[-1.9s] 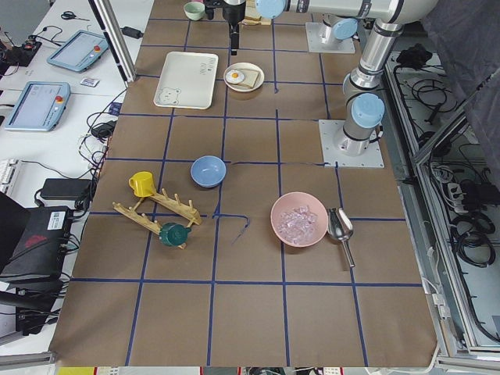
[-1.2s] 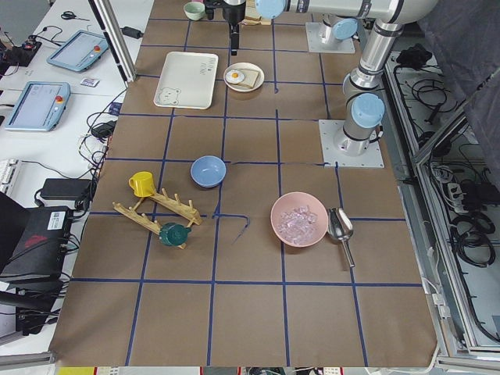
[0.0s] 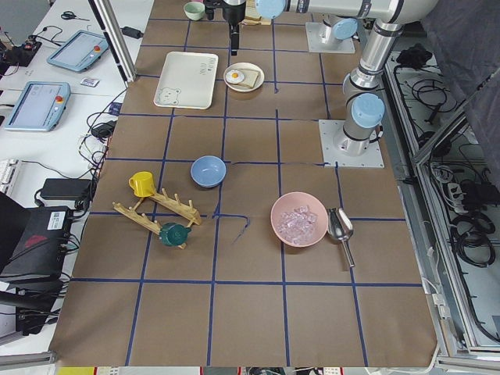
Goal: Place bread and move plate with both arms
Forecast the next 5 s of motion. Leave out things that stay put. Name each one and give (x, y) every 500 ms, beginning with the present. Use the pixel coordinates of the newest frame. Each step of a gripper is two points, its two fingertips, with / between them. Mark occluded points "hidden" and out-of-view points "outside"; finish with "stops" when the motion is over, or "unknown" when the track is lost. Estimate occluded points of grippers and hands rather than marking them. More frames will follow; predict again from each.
robot's right gripper: outside outside outside outside (248, 9)/outside (245, 16)/(249, 5) (243, 17)/(247, 6) (244, 17)/(248, 7) (242, 17)/(247, 6) (241, 19)/(246, 8) (243, 18)/(246, 11)

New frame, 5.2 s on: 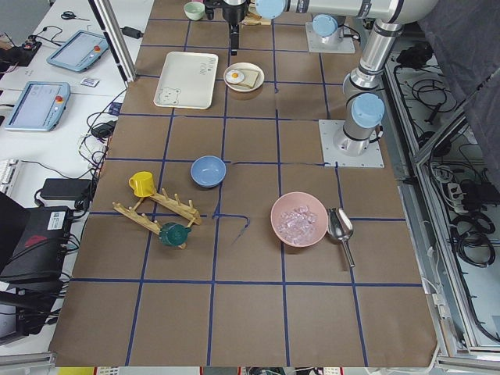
plain bread slice with brown crust: (252, 10) hidden hidden hidden (240, 45) (242, 54) (245, 64) (247, 70) (246, 72) stops
robot's left gripper: (233, 55)/(232, 39) (233, 55)/(232, 39) (233, 55)/(232, 39) (233, 55)/(232, 39) (233, 56)/(231, 39) (233, 56)/(231, 39) (233, 56)/(231, 39) (233, 56)/(231, 39) (233, 56)/(231, 40) (231, 61)/(230, 45) (234, 79)/(234, 64)
robot's right gripper: (244, 16)/(245, 14) (246, 12)/(247, 11) (243, 4)/(243, 4) (234, 13)/(234, 13) (229, 42)/(229, 42) (233, 61)/(233, 61) (238, 67)/(238, 67) (238, 69)/(239, 68) (224, 63)/(233, 55) (214, 28)/(222, 18) outside

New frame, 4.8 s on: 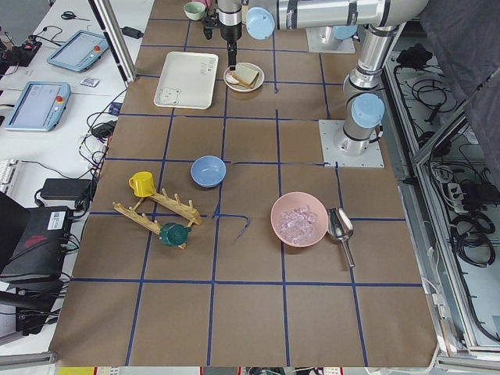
plain bread slice with brown crust: (245, 74) (245, 74) (245, 74) (245, 74) (244, 76) (240, 76) (233, 74) (224, 72) (213, 70) (203, 72) (192, 74)
round cream plate: (244, 77) (244, 77) (244, 77) (244, 77) (243, 79) (239, 79) (232, 77) (224, 75) (213, 73) (202, 75) (192, 77)
bread slice with fried egg: (242, 77) (242, 77) (242, 77) (242, 77) (242, 80) (237, 79) (231, 78) (222, 75) (211, 74) (201, 76) (190, 78)
robot's left gripper: (233, 72)/(232, 56) (238, 88)/(239, 74) (245, 98)/(246, 85) (246, 99)/(246, 89) (245, 97)/(245, 93) (244, 95)/(244, 94) (238, 91)/(238, 90) (223, 86)/(223, 86) (205, 87)/(205, 86) (195, 91)/(195, 90) (192, 92)/(192, 89)

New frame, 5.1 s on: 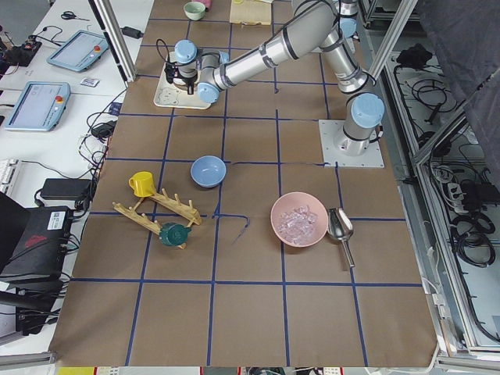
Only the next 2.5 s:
robot's left gripper: (191, 92)/(191, 87) (193, 84)/(192, 67) (217, 66)/(215, 48) (245, 57)/(244, 41) (242, 56)/(243, 40) (239, 55)/(240, 40)

